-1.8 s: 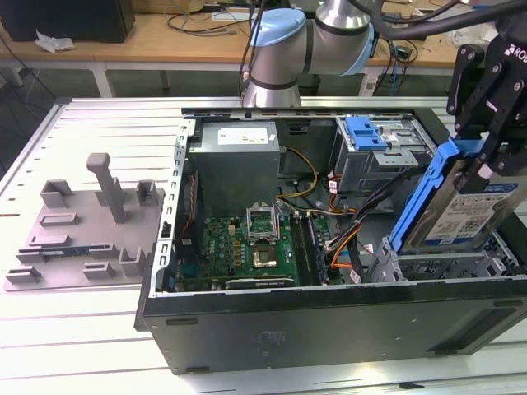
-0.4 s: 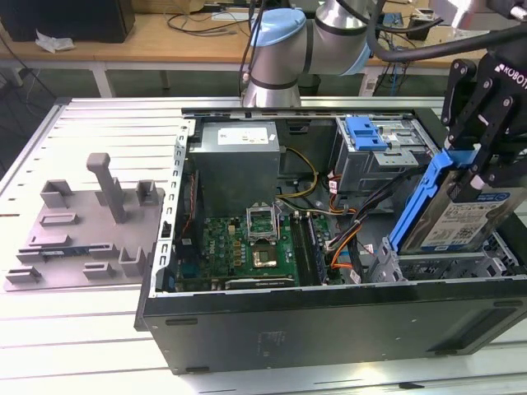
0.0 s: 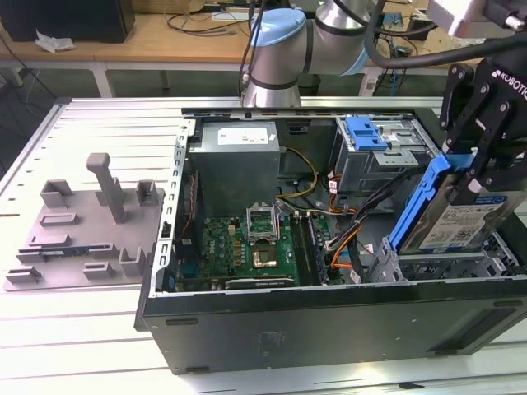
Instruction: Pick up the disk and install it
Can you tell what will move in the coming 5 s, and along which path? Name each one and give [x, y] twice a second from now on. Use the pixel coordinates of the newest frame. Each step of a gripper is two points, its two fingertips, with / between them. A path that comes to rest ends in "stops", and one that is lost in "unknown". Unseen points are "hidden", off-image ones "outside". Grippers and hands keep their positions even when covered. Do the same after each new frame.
hard disk in blue caddy: [459, 211] [436, 245] [427, 258] stops
gripper: [445, 178]/[458, 198] [439, 190]/[451, 210] [437, 186]/[455, 216] [437, 186]/[455, 216] [437, 186]/[455, 216] [436, 186]/[455, 216] [424, 167]/[441, 193] [419, 158]/[436, 180] [424, 161]/[443, 180] [431, 165]/[452, 182] [437, 168]/[459, 184]

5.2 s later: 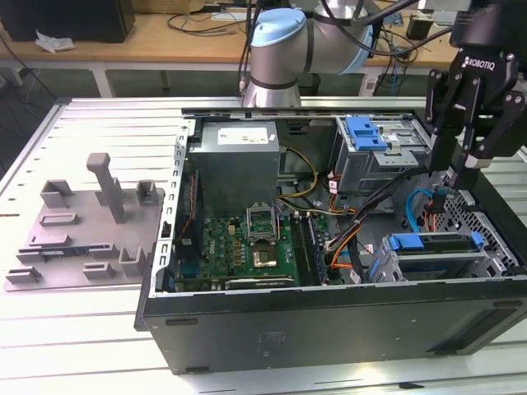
gripper: [439, 168]/[461, 185] [444, 170]/[466, 185] [440, 163]/[462, 177] [439, 158]/[460, 169] [444, 156]/[466, 166] [464, 153]/[488, 163] [469, 154]/[492, 163] [465, 156]/[486, 165] [462, 156]/[480, 166] stops

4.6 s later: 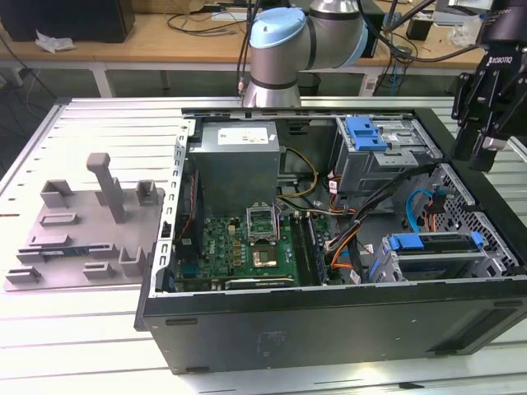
gripper: [462, 157]/[479, 166] [463, 158]/[479, 167] [459, 155]/[475, 162] [454, 162]/[468, 169] [450, 171]/[463, 179] [449, 178]/[458, 183] [445, 181]/[454, 186] [444, 183]/[452, 188] stops

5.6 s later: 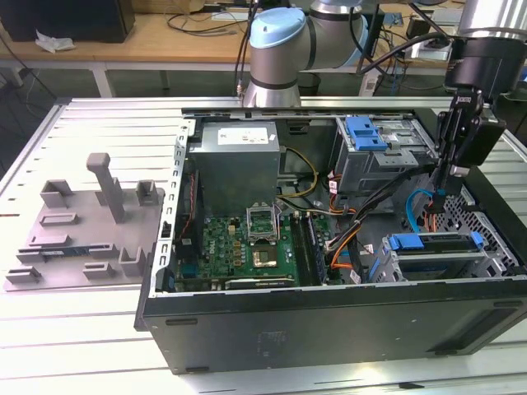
gripper: [444, 186]/[451, 192] [447, 189]/[449, 190] [447, 189]/[449, 190] [446, 189]/[448, 191] [448, 193]/[450, 195] [451, 194]/[453, 195] [455, 194]/[457, 196] [454, 196]/[456, 198] [459, 212]/[461, 214] stops

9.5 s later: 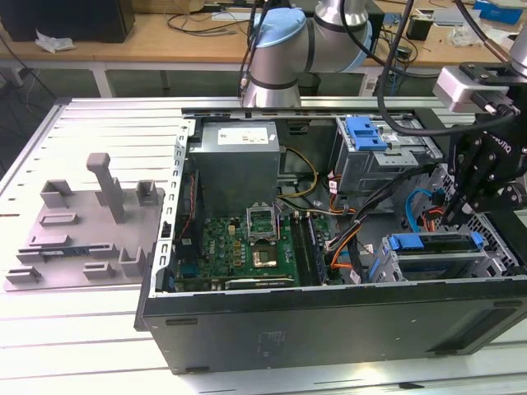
gripper: [454, 214]/[457, 218] [455, 215]/[458, 219] [455, 215]/[458, 219] [458, 219]/[461, 224] [460, 221]/[462, 226] stops

